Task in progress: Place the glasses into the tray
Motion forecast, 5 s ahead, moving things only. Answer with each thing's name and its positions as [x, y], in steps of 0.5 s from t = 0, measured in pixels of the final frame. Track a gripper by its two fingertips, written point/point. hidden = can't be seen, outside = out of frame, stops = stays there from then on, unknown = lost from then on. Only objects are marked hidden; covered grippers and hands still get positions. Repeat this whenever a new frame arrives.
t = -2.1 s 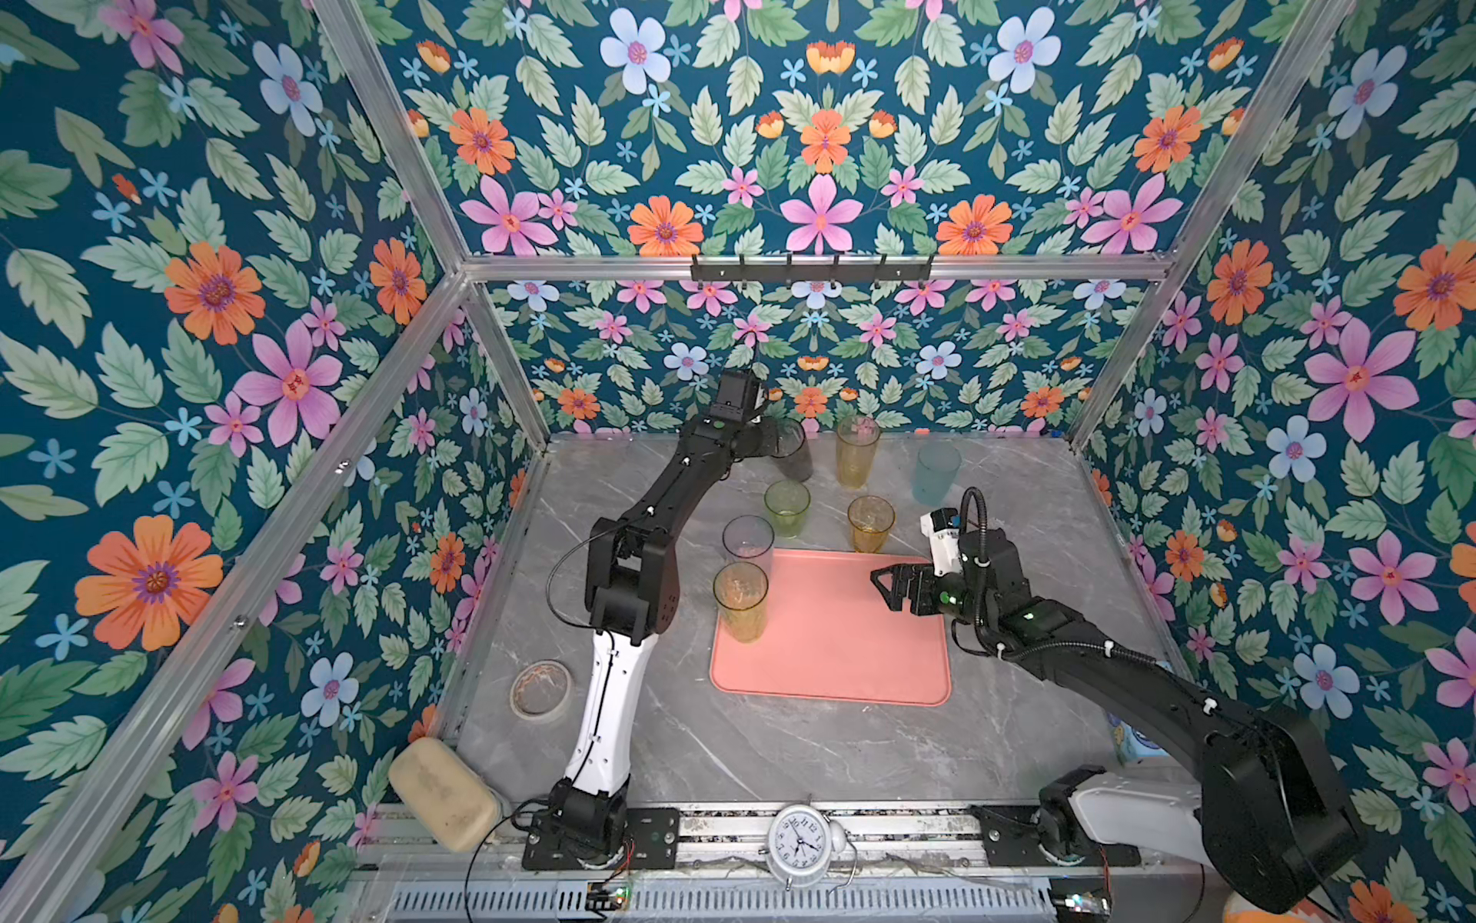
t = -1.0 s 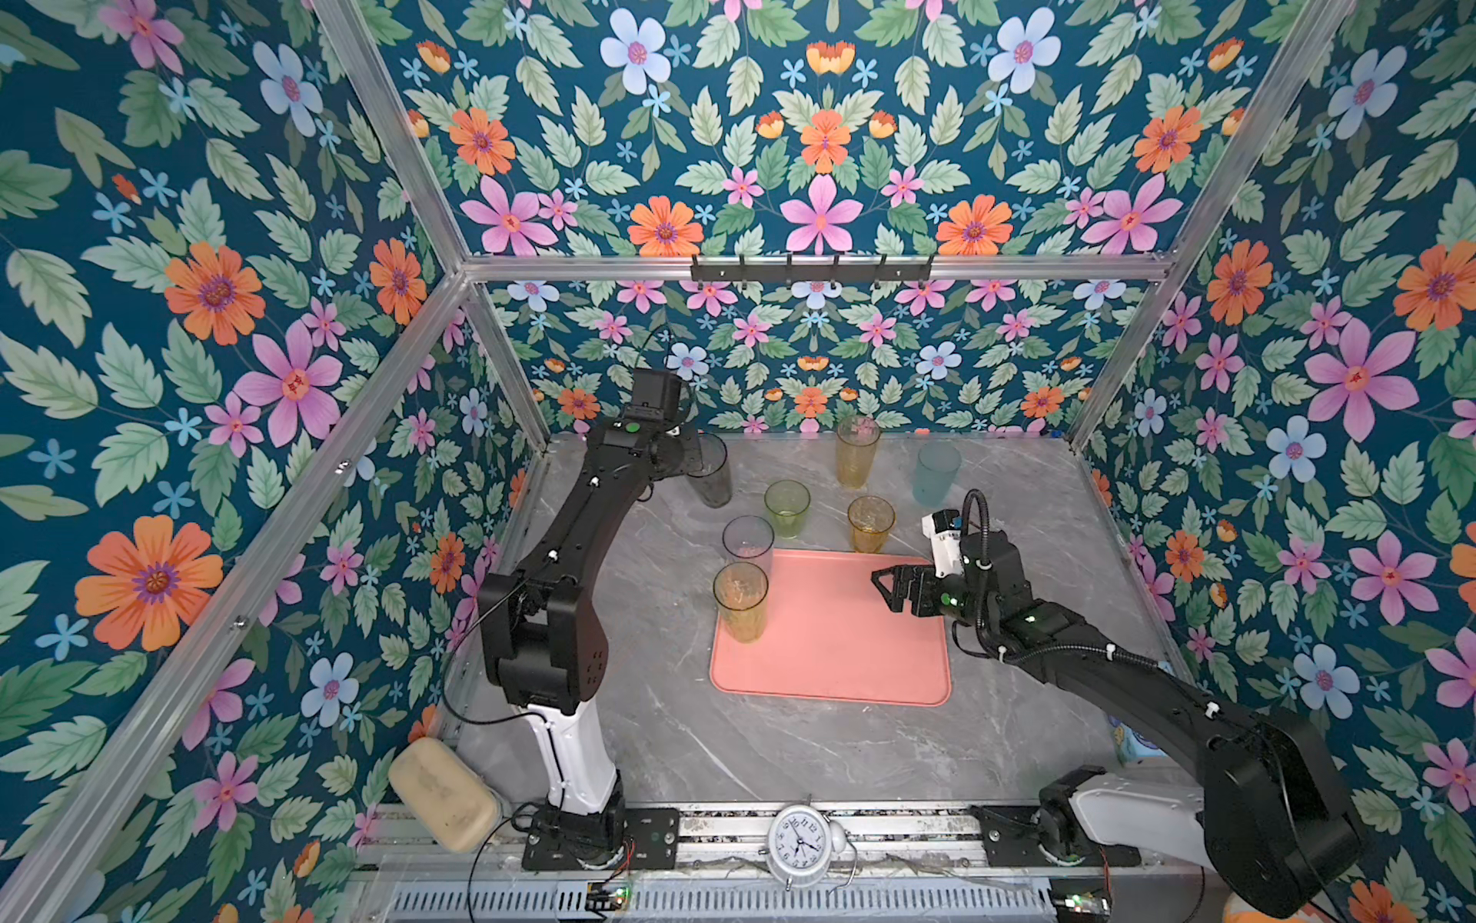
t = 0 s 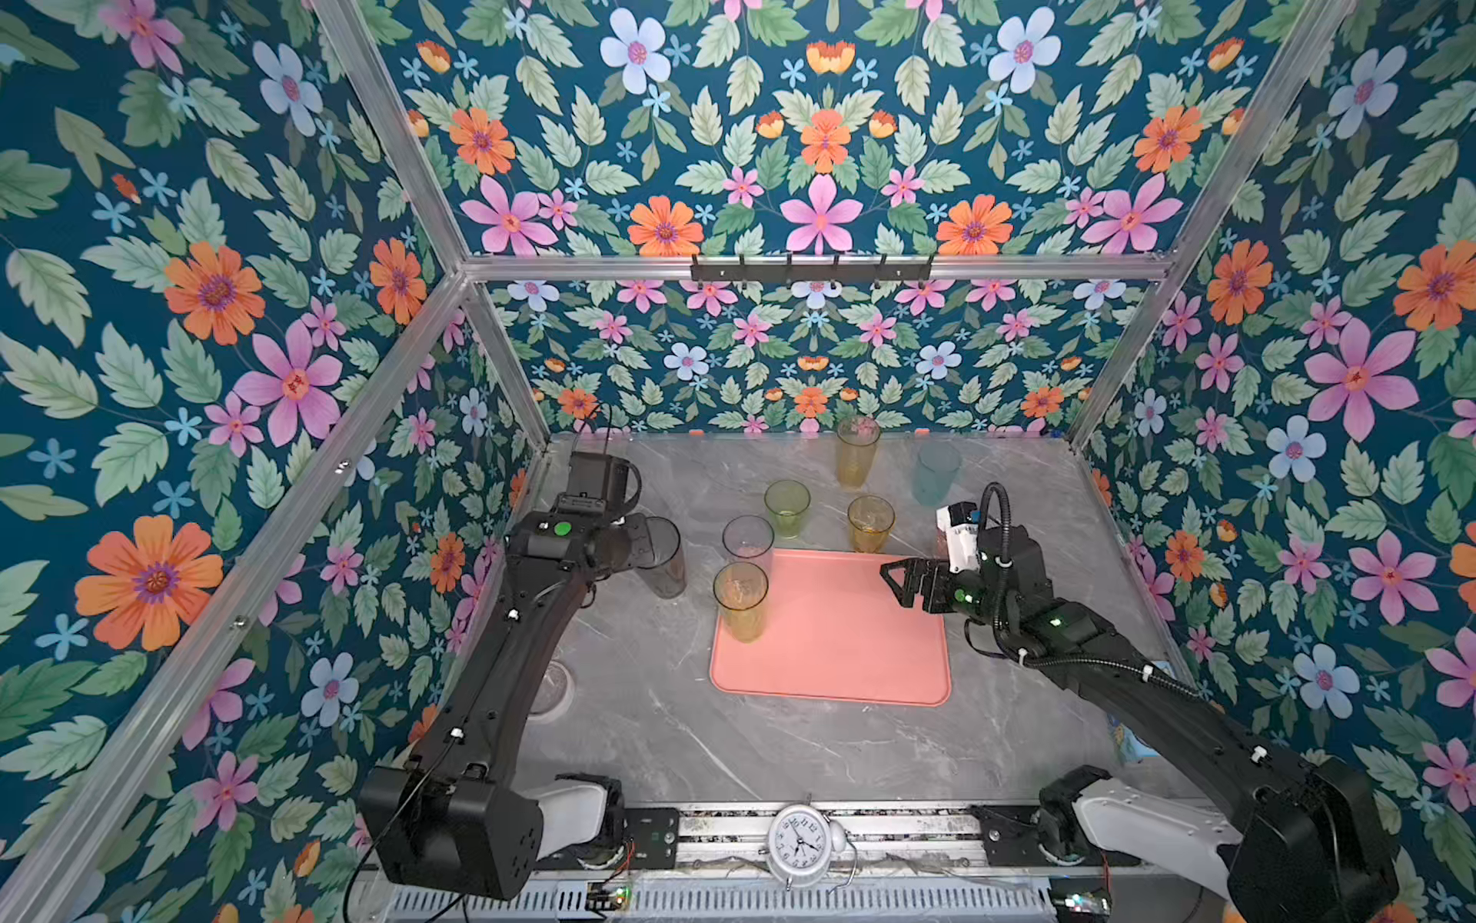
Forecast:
smoky grey glass: [660, 556] [667, 601] [685, 633] [720, 648] [736, 649] stops
left gripper: [648, 545]/[637, 554] [654, 588]/[642, 597] [672, 619]/[661, 629] [710, 632]/[698, 643] [727, 635]/[716, 646] [731, 639]/[720, 648] [732, 639]/[720, 648] [735, 639]/[719, 649] [740, 637]/[717, 651] [742, 628]/[717, 644] [734, 602]/[709, 618]

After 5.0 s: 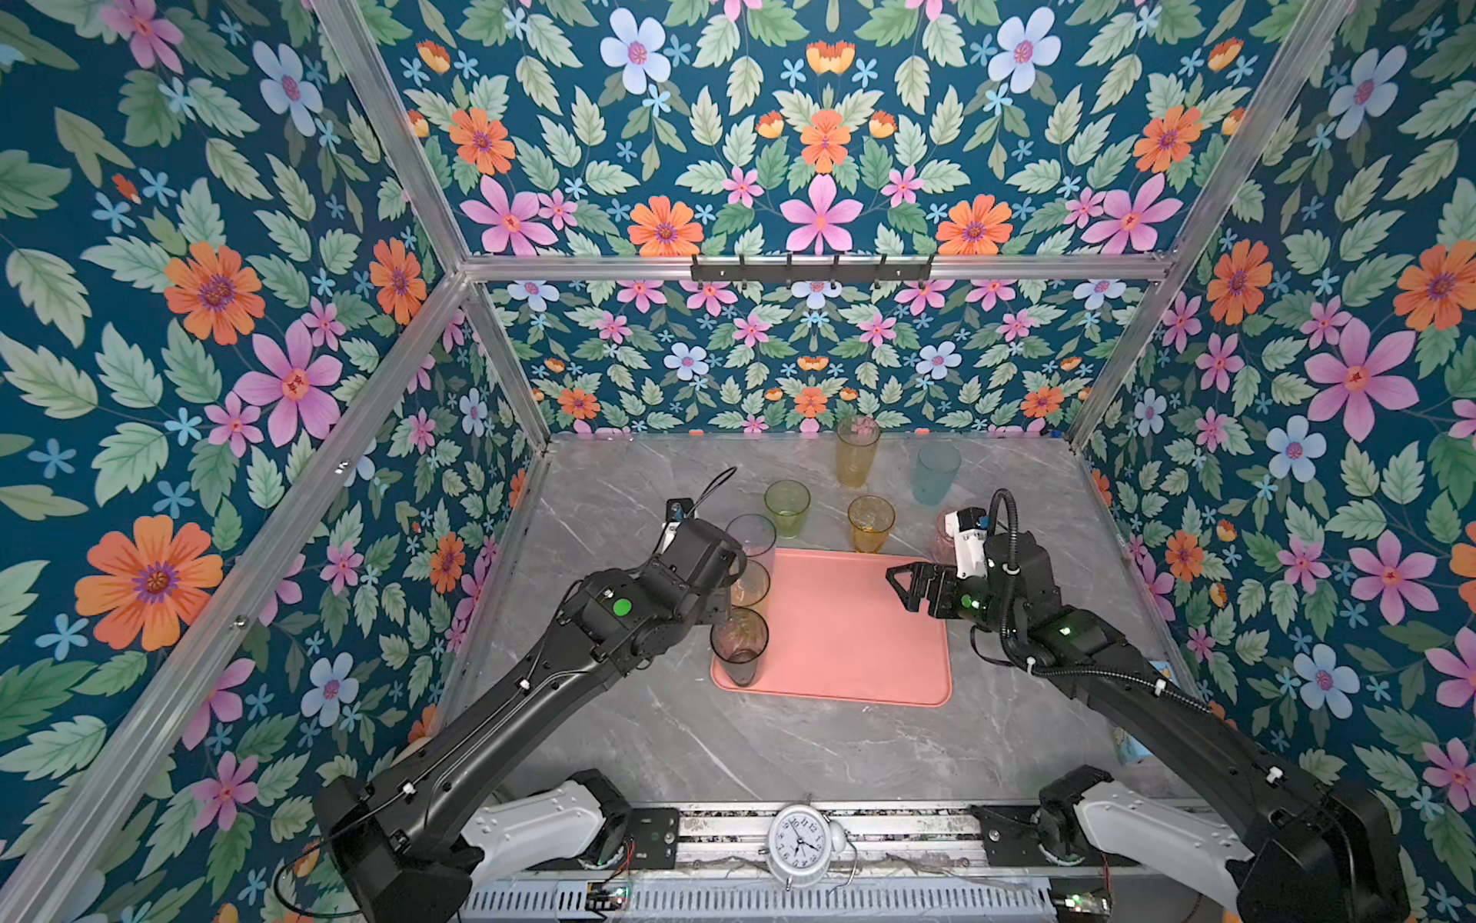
left gripper: [733, 600]/[708, 616] [706, 588]/[681, 601] [691, 574]/[666, 585] [697, 572]/[671, 584] [697, 573]/[671, 585] [696, 578]/[671, 590] stops
right gripper: [888, 572]/[909, 609] [880, 531]/[896, 565] [871, 479]/[879, 507] [875, 441]/[877, 466] [868, 416]/[872, 438] [864, 412]/[867, 433] [863, 418]/[865, 438] [863, 423]/[865, 443] stops

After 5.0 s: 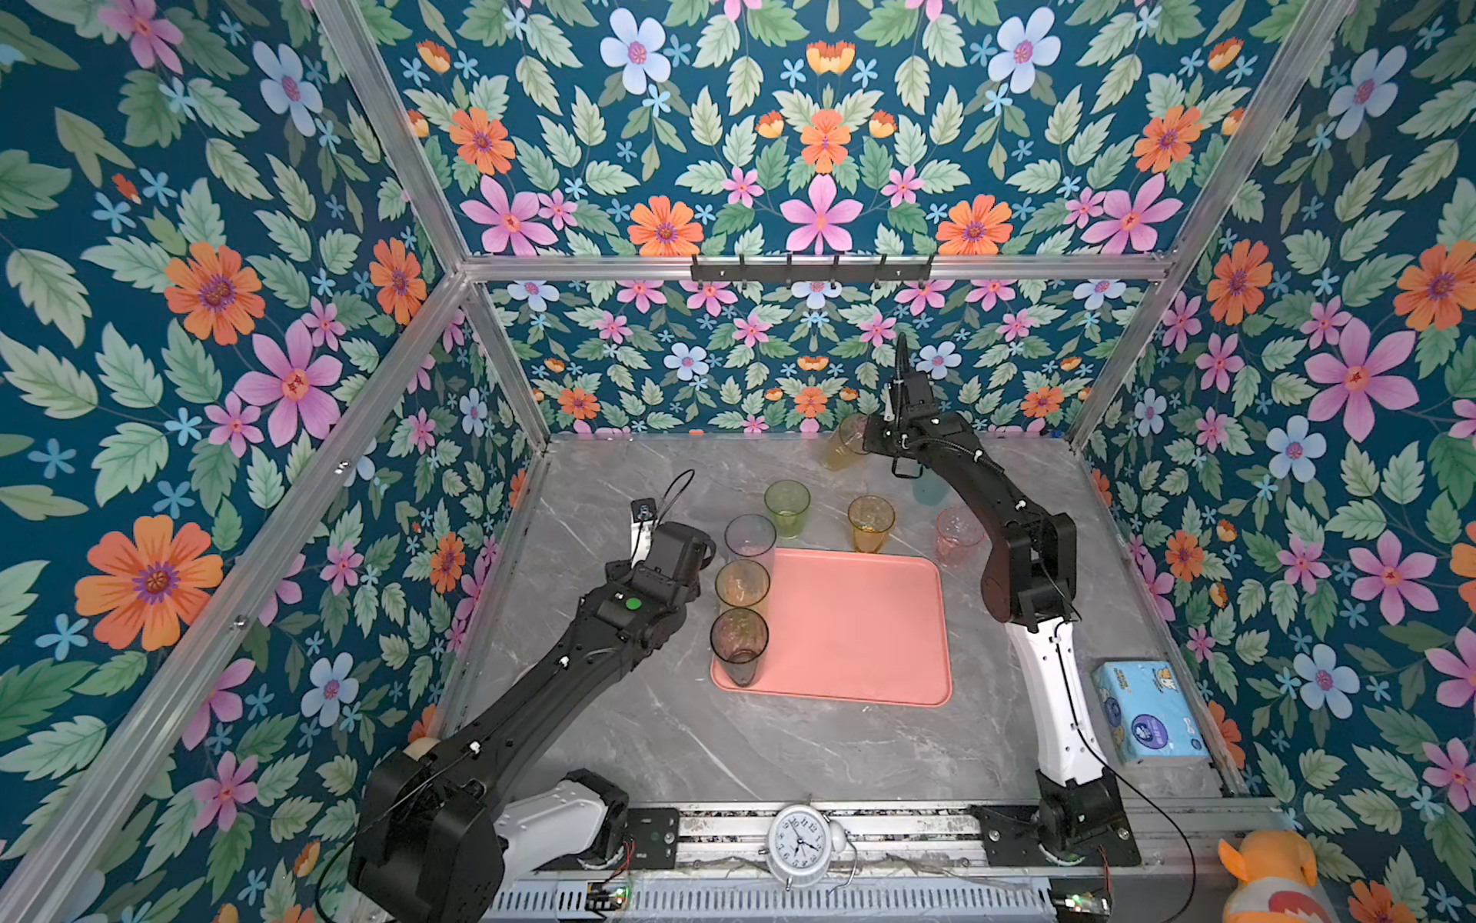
tall amber glass: [849, 443] [850, 433] [851, 426] [848, 440] [841, 491] [837, 537] [834, 558] stops
left gripper: [701, 586]/[676, 598] [701, 587]/[676, 599] [698, 589]/[673, 601] [680, 594]/[654, 606] [676, 603]/[650, 615] stops
right gripper: [865, 434]/[867, 445] [870, 425]/[872, 437] [874, 418]/[876, 430] [871, 428]/[873, 440] [862, 476]/[867, 488] [855, 520]/[862, 531] [846, 542]/[853, 551] [840, 546]/[847, 556] stops

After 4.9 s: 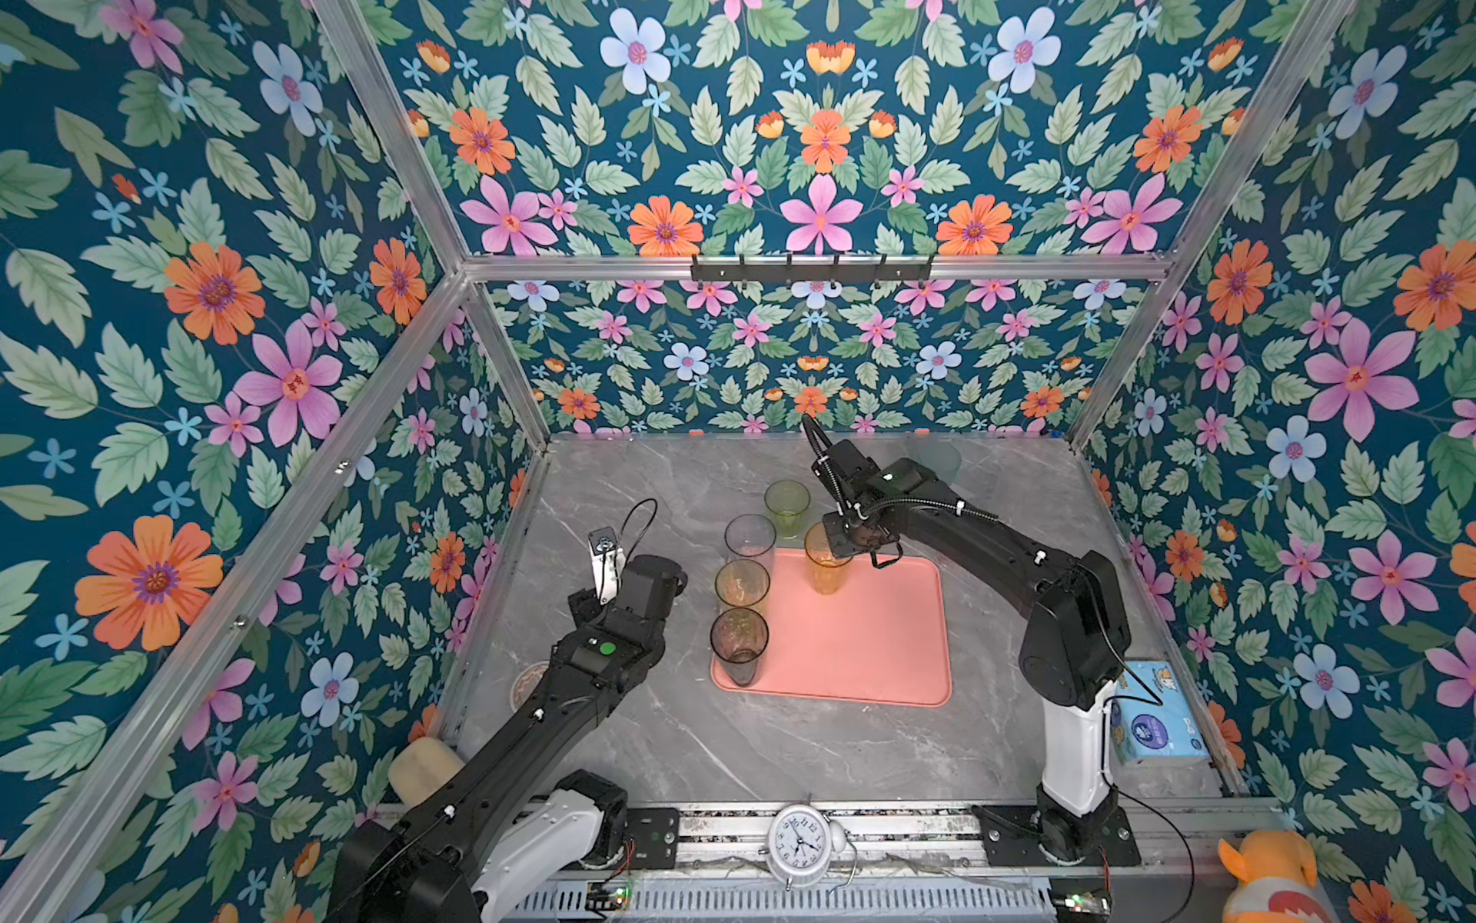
right gripper: [833, 540]/[839, 549] [826, 533]/[842, 549] [828, 503]/[842, 521] [859, 462]/[868, 482] [896, 434]/[902, 453] [928, 426]/[933, 444] [944, 431]/[951, 450] [945, 437]/[954, 455] [943, 441]/[952, 459] stops

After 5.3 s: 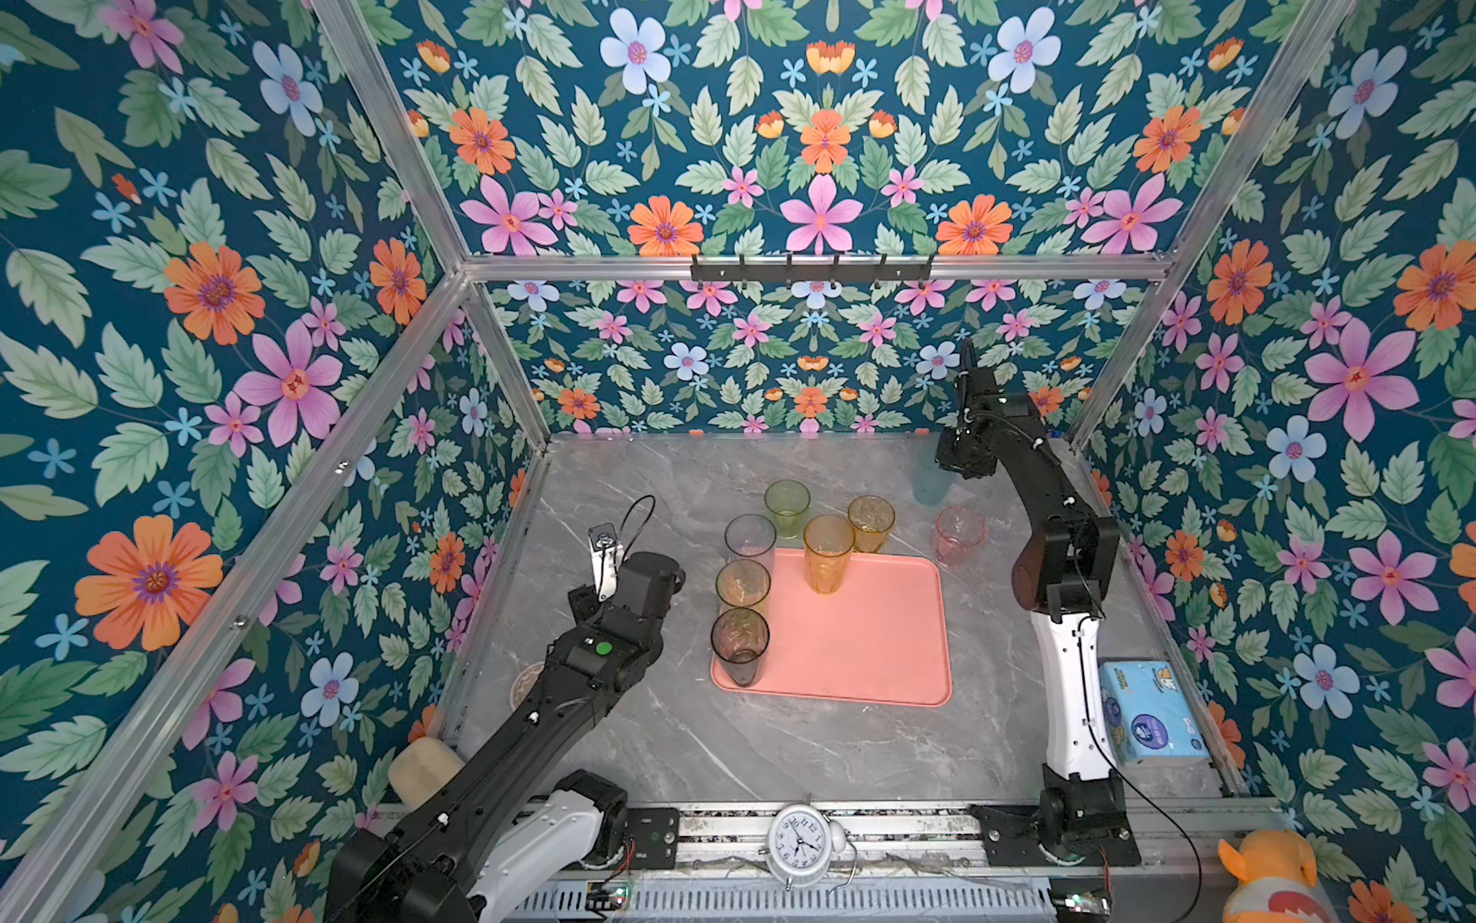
teal glass: [934, 473] [931, 473] [929, 465] [928, 444] [926, 437] [932, 464] [930, 525] [928, 567] [915, 590] [886, 595] [859, 599]
right gripper: [939, 452]/[950, 471] [939, 454]/[947, 468] [940, 449]/[947, 461] [942, 433]/[948, 444] [942, 429]/[948, 440] [953, 459]/[960, 471] [957, 518]/[964, 532] [952, 562]/[959, 576] [933, 587]/[940, 601] [899, 589]/[906, 602] [869, 591]/[876, 602]

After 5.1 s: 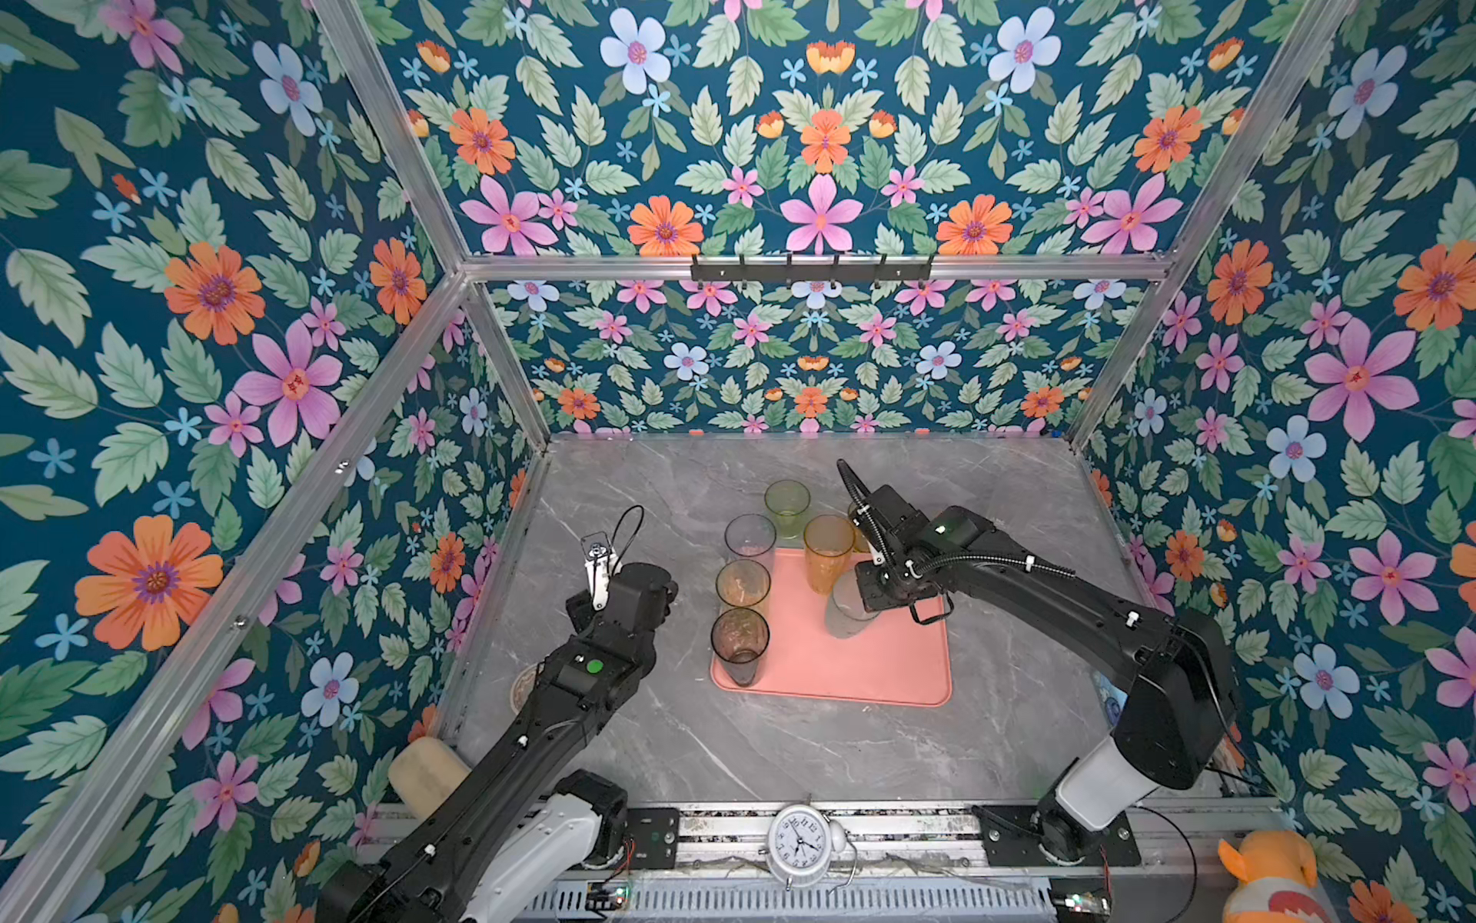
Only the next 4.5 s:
right gripper: [865, 591]/[872, 602] [845, 591]/[854, 602] [838, 591]/[847, 602] [834, 589]/[843, 600] [831, 587]/[842, 600] [829, 581]/[843, 600] [828, 578]/[844, 600] [834, 564]/[848, 588] [878, 524]/[887, 547] [948, 483]/[952, 506]

